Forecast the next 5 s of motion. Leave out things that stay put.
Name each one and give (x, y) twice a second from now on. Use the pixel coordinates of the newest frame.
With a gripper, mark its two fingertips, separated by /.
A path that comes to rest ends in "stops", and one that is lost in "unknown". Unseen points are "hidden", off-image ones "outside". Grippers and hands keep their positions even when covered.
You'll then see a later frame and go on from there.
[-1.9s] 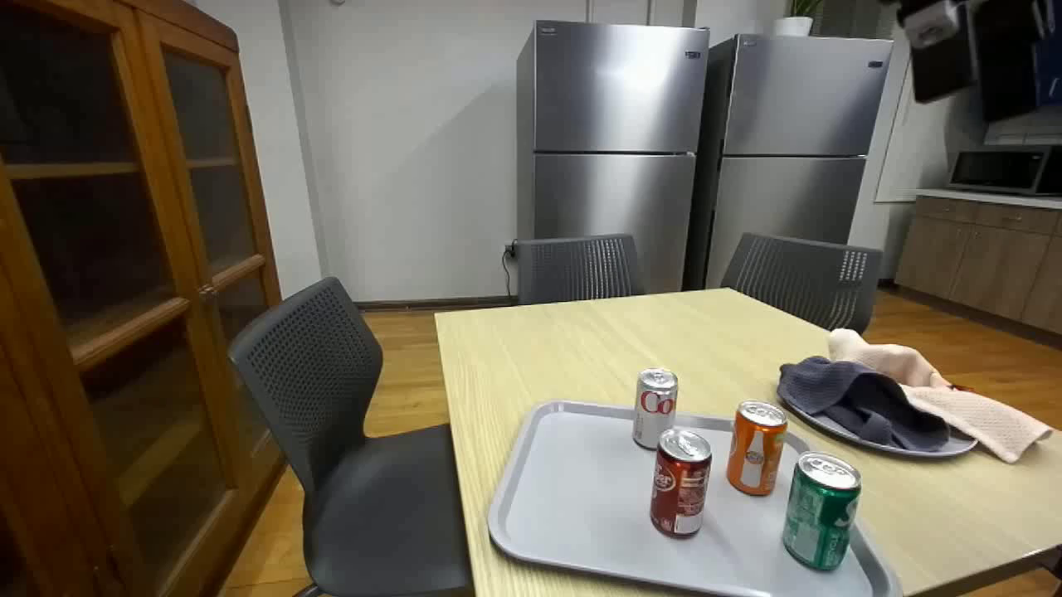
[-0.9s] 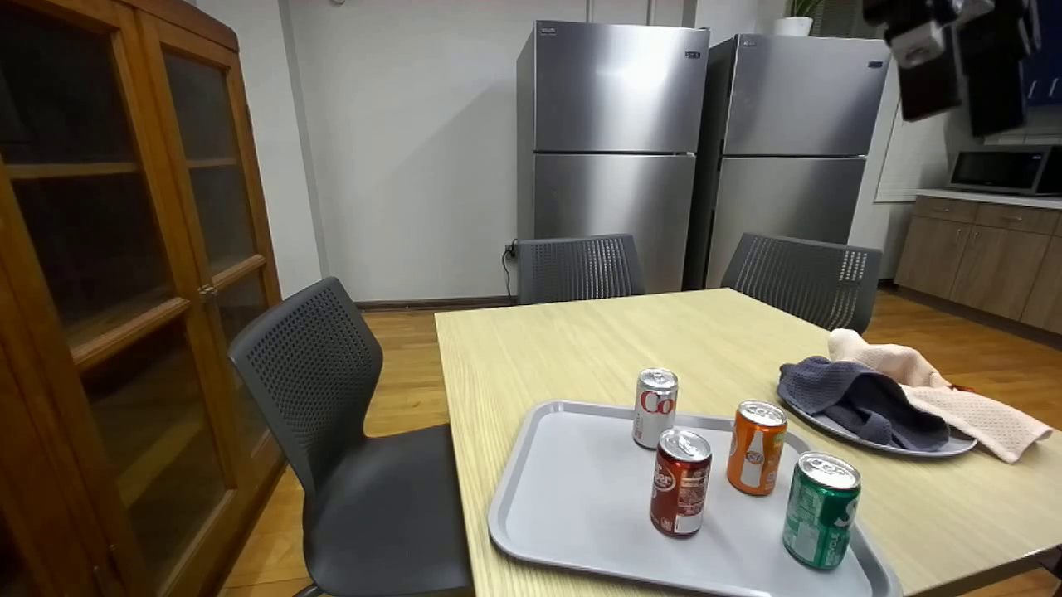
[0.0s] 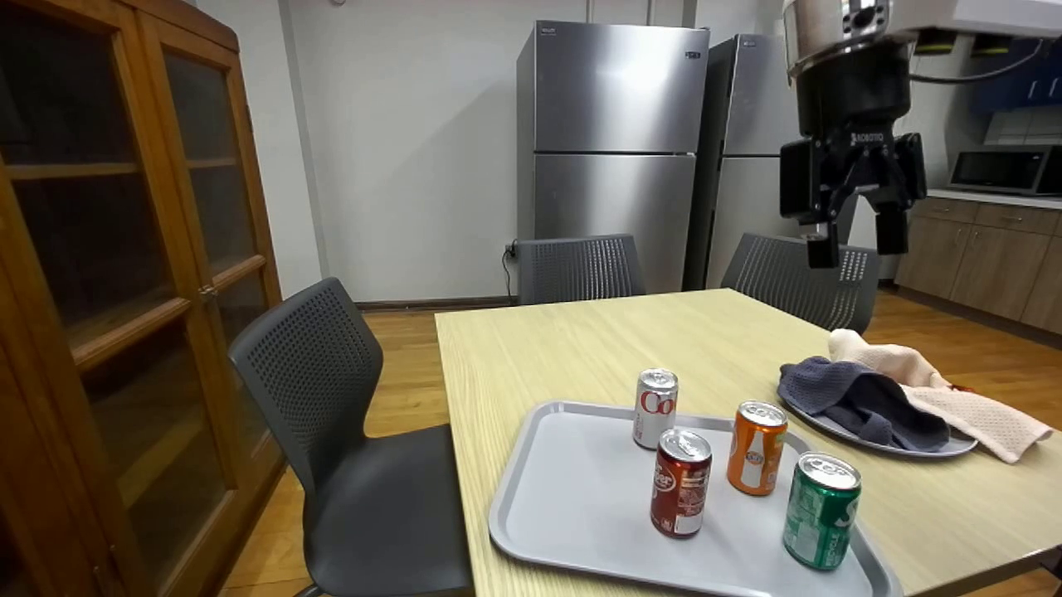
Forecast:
gripper: (887, 252)/(829, 266) (908, 283)/(849, 298) (924, 298)/(864, 313) (925, 295)/(865, 309) (907, 302)/(843, 318) (906, 333)/(835, 343) (901, 348)/(832, 356) (895, 361)/(830, 369) (886, 373)/(824, 379) (879, 383)/(819, 389) (866, 394)/(837, 397)

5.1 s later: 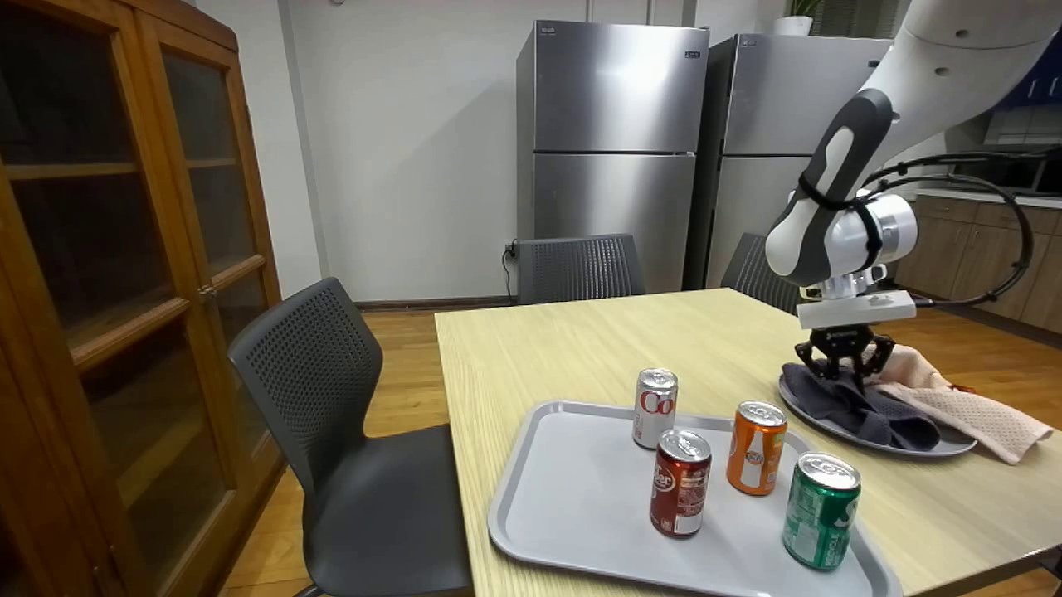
dark gray cloth: (858, 405) (858, 404) (854, 397) (839, 364) (804, 348) (762, 345) (730, 345) (726, 357) (725, 367) (727, 382) (727, 383)
gripper: (862, 397)/(843, 399) (857, 400)/(850, 400) (858, 381)/(852, 382) (847, 334)/(840, 335) (811, 315)/(805, 316) (766, 312)/(760, 313) (744, 313)/(738, 314) (741, 331)/(736, 331) (738, 347)/(733, 348) (746, 345)/(724, 348) (772, 323)/(722, 329)

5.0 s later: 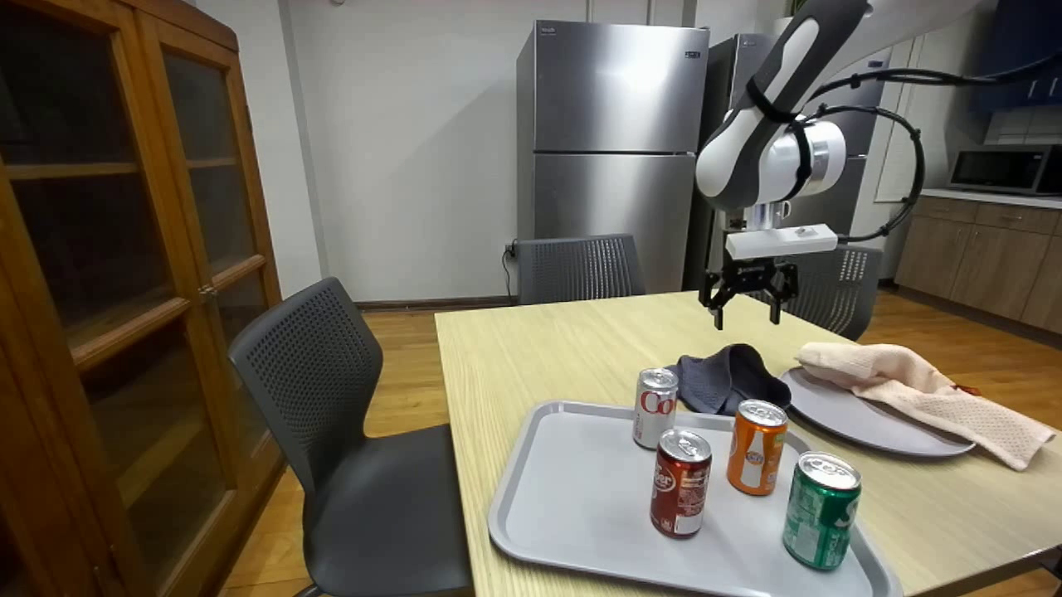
gripper: (772, 323)/(722, 329) (818, 300)/(764, 308) (872, 299)/(814, 308) (903, 308)/(853, 321) (904, 310)/(855, 323) (890, 301)/(848, 317) (910, 308)/(881, 326) (891, 334)/(872, 354) (881, 358)/(864, 379) (877, 362)/(863, 379) (871, 371)/(868, 376)

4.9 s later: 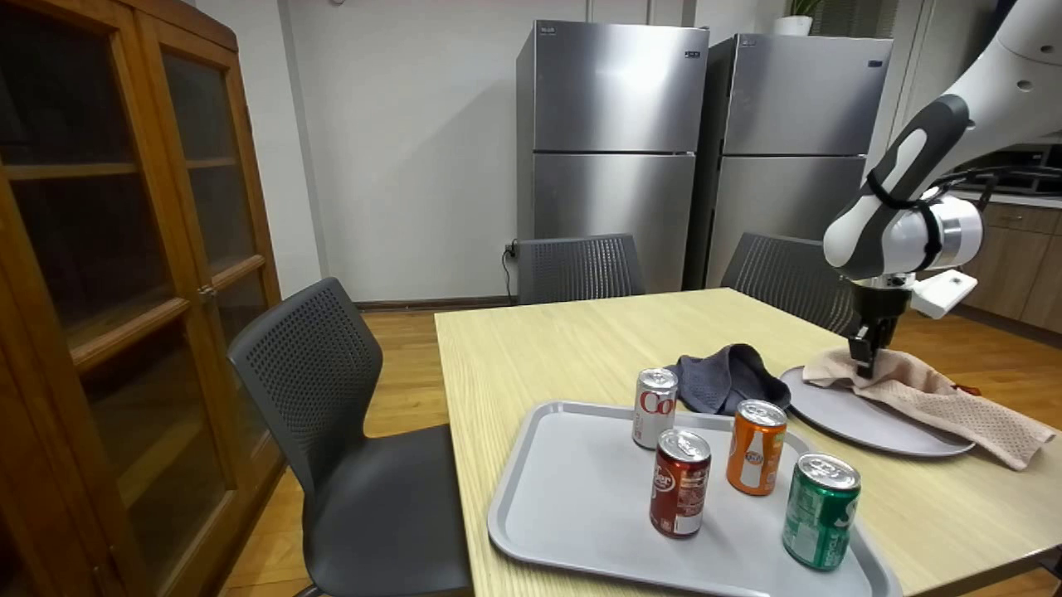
pale pink cloth: (928, 400) (923, 386) (906, 353) (878, 325) (841, 309) (795, 293) (767, 300) (744, 313) (722, 325) (720, 331) (718, 337)
gripper: (872, 370)/(867, 377) (870, 353)/(869, 354) (869, 303)/(868, 304) (863, 268)/(861, 269) (834, 255)/(832, 256) (792, 235)/(790, 236) (743, 242)/(741, 243) (713, 268)/(710, 268) (721, 302)/(719, 302) (741, 332)/(739, 333) (742, 336)/(740, 337)

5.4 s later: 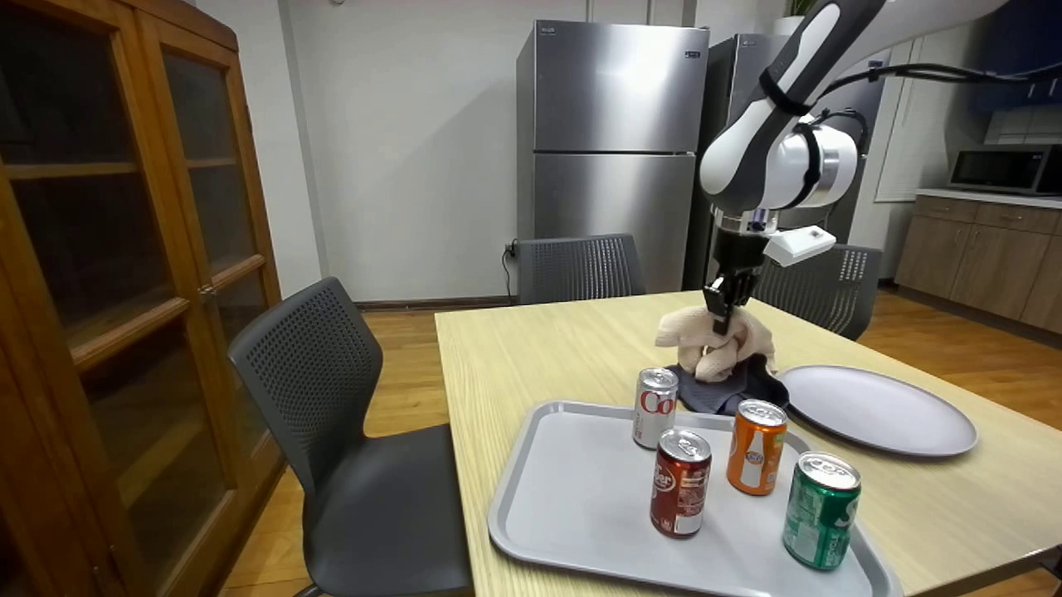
pale pink cloth: (717, 342) (712, 342) (686, 347) (672, 350) stops
gripper: (724, 331)/(721, 333) (736, 311)/(718, 322) (756, 278)/(729, 292) (788, 264)/(760, 274) (796, 269)/(769, 278) (803, 269)/(773, 280) (792, 291)/(761, 302) (763, 311)/(733, 320) (750, 335)/(724, 347) (756, 359)/(735, 377) (772, 385)/(752, 406)

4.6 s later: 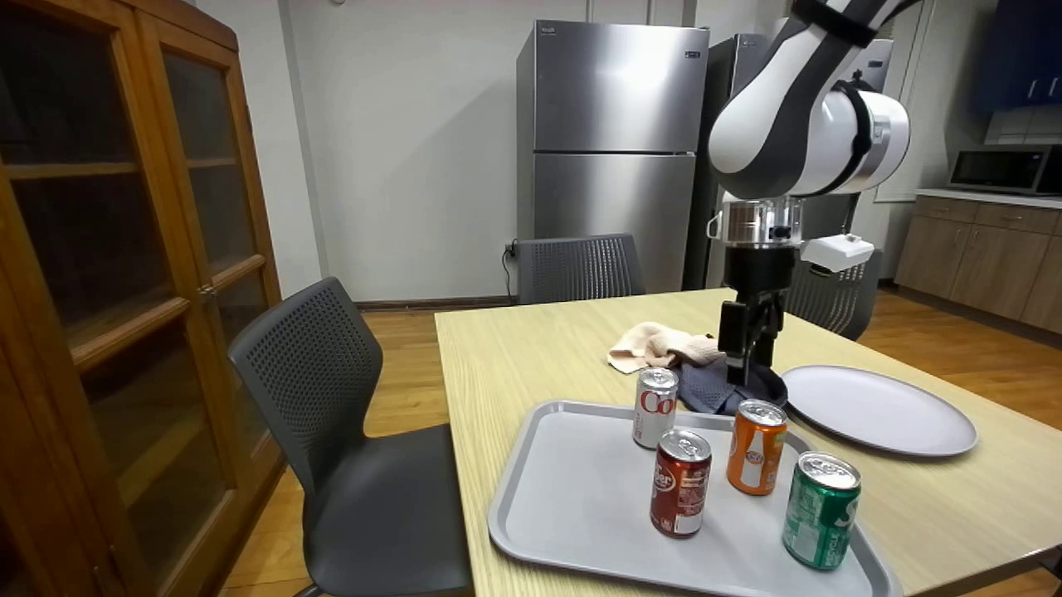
gripper: (760, 365)/(740, 384) (774, 387)/(755, 410) (781, 397)/(759, 422) (772, 399)/(750, 424) (768, 398)/(746, 424) (765, 390)/(743, 415) (769, 394)/(746, 419) (775, 406)/(753, 433) (769, 413)/(746, 441) (769, 415)/(744, 445) (777, 420)/(753, 453)

